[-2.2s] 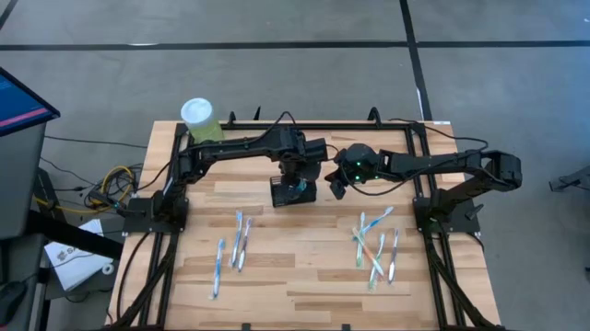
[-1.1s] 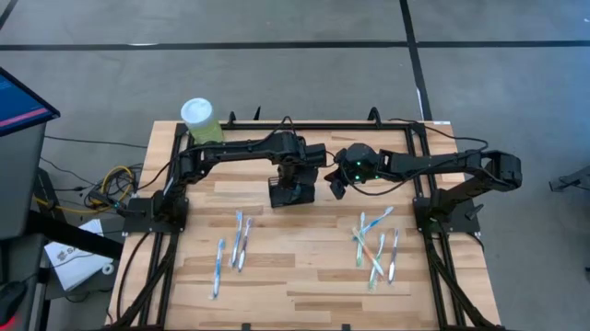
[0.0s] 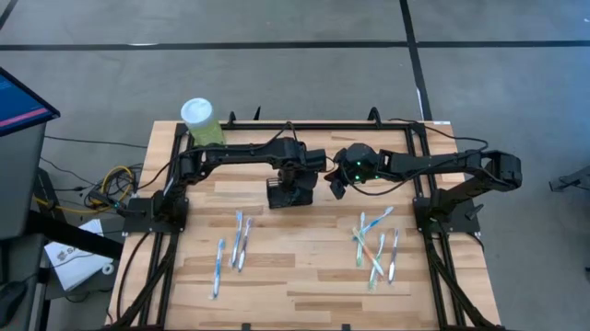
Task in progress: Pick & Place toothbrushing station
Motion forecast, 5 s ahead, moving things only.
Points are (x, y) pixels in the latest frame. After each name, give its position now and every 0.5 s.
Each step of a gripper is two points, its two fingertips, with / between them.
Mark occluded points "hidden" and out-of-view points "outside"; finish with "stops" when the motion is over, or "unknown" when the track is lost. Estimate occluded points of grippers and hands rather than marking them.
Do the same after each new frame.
robot's left gripper: (291, 185)/(289, 190) (292, 182)/(290, 190) (292, 182)/(289, 192) (294, 178)/(290, 190) (294, 179)/(291, 190) (295, 171)/(294, 183) (302, 173)/(305, 185) (310, 169)/(314, 181) (307, 174)/(311, 186) (290, 185)/(292, 192) (281, 200)/(283, 206)
robot's right gripper: (324, 178)/(324, 178) (324, 178)/(324, 178) (324, 178)/(324, 178) (324, 178)/(324, 178) (324, 178)/(324, 178) (324, 178)/(324, 178) (325, 177)/(325, 177) (333, 179)/(333, 179) (341, 181)/(341, 181) (345, 189)/(345, 189) (344, 200)/(344, 200)

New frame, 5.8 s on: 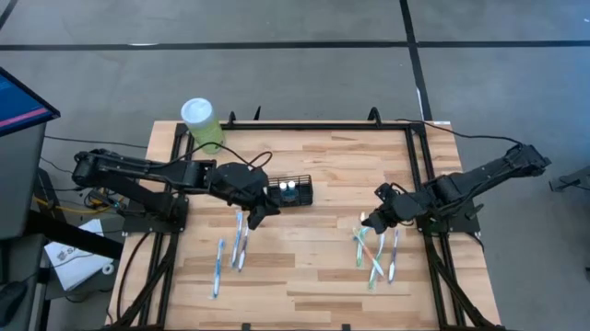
blue wrapped toothbrush: (373, 223) (373, 223) (373, 223) (373, 223) (373, 223) (373, 223) (374, 224) (374, 224) (374, 224) (366, 213) (358, 200)
green wrapped toothbrush: (360, 239) (360, 239) (360, 239) (360, 239) (360, 239) (360, 239) (363, 241) (367, 243) (371, 246) (364, 240) (359, 235)
robot's right gripper: (362, 224)/(362, 224) (379, 230)/(379, 230) (380, 245)/(380, 245) (379, 237)/(381, 237) (376, 228)/(386, 230) (376, 220)/(385, 224) (376, 216)/(385, 221) (371, 219)/(378, 221) (373, 219)/(376, 220) (363, 206)/(365, 206) (357, 191)/(359, 191)

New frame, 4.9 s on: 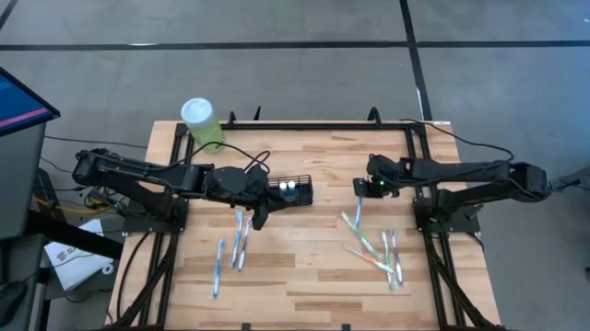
blue wrapped toothbrush: (360, 203) (351, 185) (342, 166) (334, 148) (329, 153) (328, 159) (323, 160) (316, 158) (310, 155) (306, 164) (306, 171)
robot's left gripper: (285, 200)/(287, 205) (285, 200)/(287, 205) (275, 204)/(277, 208) (269, 216)/(269, 216) (277, 214)/(277, 214) (278, 206)/(278, 206) (276, 201)/(276, 201) (270, 189)/(270, 189) (266, 178)/(266, 178) stops
robot's right gripper: (359, 195)/(360, 195) (350, 172)/(351, 172) (339, 151)/(340, 150) (333, 145)/(333, 145) (327, 154)/(327, 153) (326, 159)/(326, 158) (324, 163)/(325, 161) (308, 172)/(308, 171) (309, 153)/(309, 152) (305, 166)/(306, 164) (306, 170)/(306, 168)

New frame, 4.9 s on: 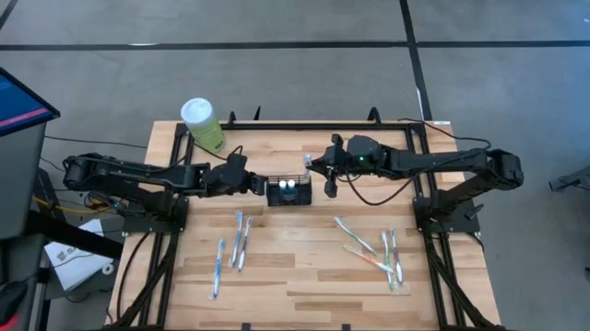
robot's right gripper: (306, 168)/(306, 166) (303, 172)/(304, 170) (304, 170)/(304, 168) (306, 168)/(307, 167) (306, 171)/(306, 170) (304, 177)/(304, 175) (306, 177)/(306, 175) (306, 177)/(307, 175) (306, 180)/(308, 174) (305, 182)/(310, 171) (317, 170)/(323, 160)

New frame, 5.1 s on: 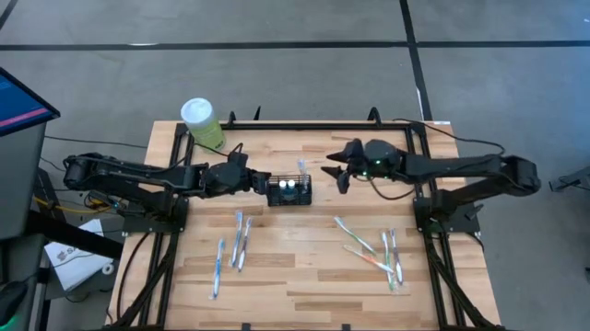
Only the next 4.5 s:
robot's left gripper: (271, 174)/(271, 174) (275, 193)/(275, 193) (270, 217)/(270, 217) (246, 240)/(246, 240) (219, 252)/(219, 252) (207, 261)/(208, 261) (210, 265)/(219, 269) stops
robot's right gripper: (321, 168)/(326, 158) (329, 164)/(332, 159) (329, 174)/(329, 174) (329, 184)/(329, 184) (309, 203)/(309, 203) (297, 209)/(297, 209) (297, 213)/(297, 213) (299, 221)/(299, 221) (299, 221)/(299, 221) (298, 216)/(298, 216)

